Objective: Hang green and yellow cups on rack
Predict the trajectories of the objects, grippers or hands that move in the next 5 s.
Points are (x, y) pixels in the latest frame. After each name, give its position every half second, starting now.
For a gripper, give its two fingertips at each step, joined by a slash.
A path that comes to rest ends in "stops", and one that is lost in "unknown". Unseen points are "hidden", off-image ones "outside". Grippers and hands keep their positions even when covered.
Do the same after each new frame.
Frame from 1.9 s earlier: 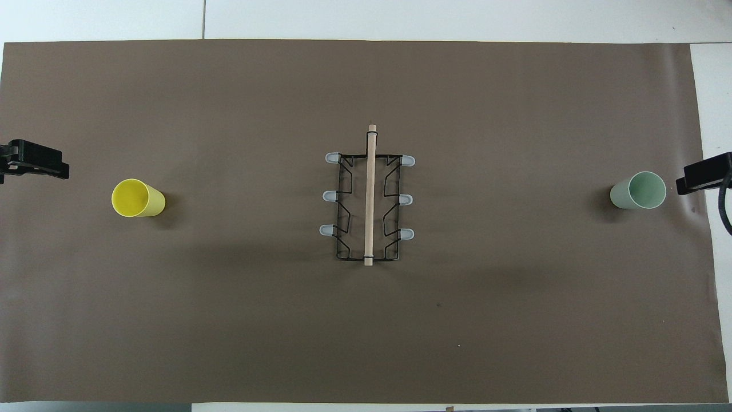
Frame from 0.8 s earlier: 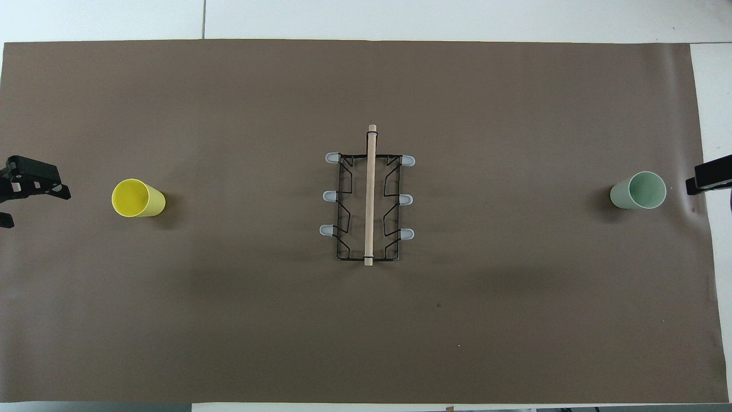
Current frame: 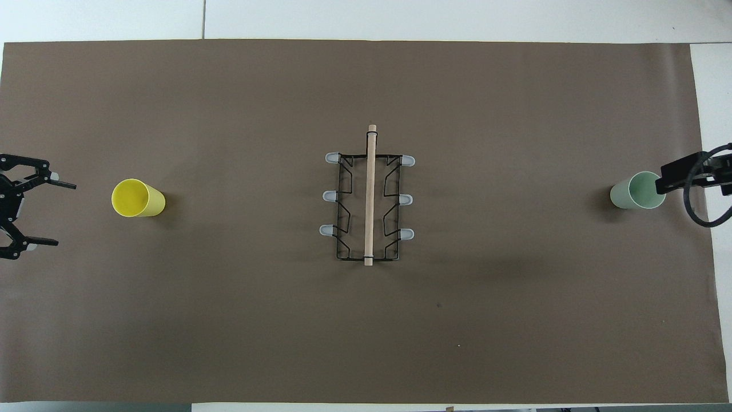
yellow cup: (138, 198) (138, 198) (138, 198) (138, 198) (138, 198) (138, 193) (134, 173) (130, 155) (163, 154) (234, 176) (272, 198)
pale green cup: (638, 191) (638, 191) (638, 191) (638, 191) (638, 191) (639, 191) (641, 190) (645, 188) (660, 179) (685, 174) hidden
robot's left gripper: (69, 187)/(52, 239) (60, 171)/(60, 217) (81, 183)/(86, 222) (113, 193)/(125, 229) (135, 190)/(151, 224) (139, 181)/(157, 214) (154, 171)/(168, 194) (129, 140)/(147, 165) (156, 128)/(163, 162) (228, 154)/(220, 186) (279, 184)/(267, 214)
robot's right gripper: (725, 189)/(663, 187) (682, 175)/(626, 179) (646, 164)/(602, 191) (620, 161)/(613, 203) (600, 167)/(605, 207) (605, 167)/(614, 206) (628, 173)/(637, 211) (635, 172)/(642, 204) (650, 161)/(651, 190) (681, 158)/(672, 190) (679, 163)/(661, 192)

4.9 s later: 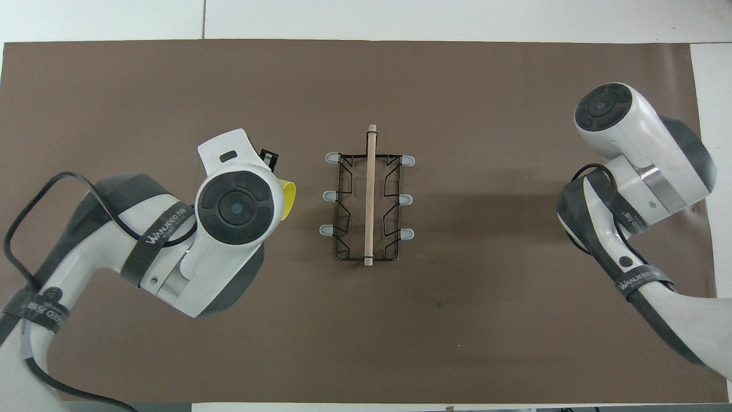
yellow cup: (272, 198) hidden hidden (336, 236) (331, 232) stops
pale green cup: hidden hidden (607, 185) (538, 190) (467, 193) (419, 199) (410, 215) (415, 217) (410, 219) (404, 223) (403, 227)
robot's left gripper: (265, 174)/(254, 205) (305, 206)/(292, 235) (320, 215)/(307, 246) (330, 208)/(312, 251) (308, 191)/(285, 234) (237, 170)/(196, 197) (161, 169)/(112, 182) (76, 173)/(22, 184) (69, 180)/(12, 188) (75, 185)/(18, 192) (68, 181)/(9, 188)
robot's right gripper: (673, 164)/(657, 193) (666, 154)/(651, 184) (609, 172)/(591, 199) (521, 173)/(506, 195) (461, 172)/(447, 195) (410, 175)/(394, 199) (406, 199)/(389, 226) (412, 198)/(395, 224) (406, 200)/(388, 225) (402, 203)/(384, 228) (401, 208)/(384, 233)

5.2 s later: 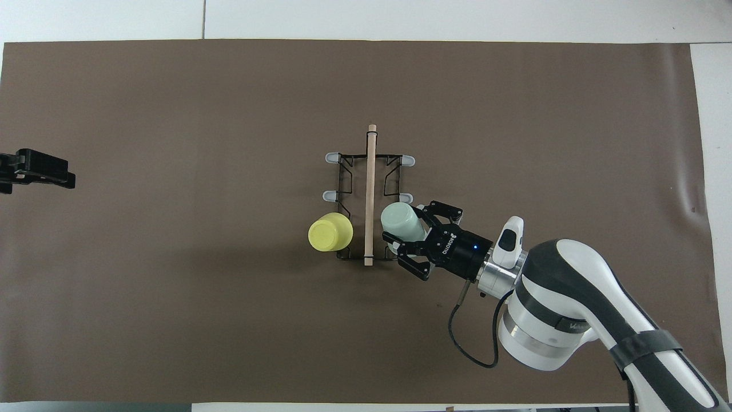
robot's right gripper: (401, 208)/(384, 234) (417, 197)/(394, 232) (468, 180)/(453, 219) (540, 157)/(533, 197) (609, 139)/(594, 173) (635, 135)/(607, 173) (709, 179)/(660, 209) (709, 209)/(647, 218) (731, 218)/(669, 221) outside/(671, 219) outside/(679, 215)

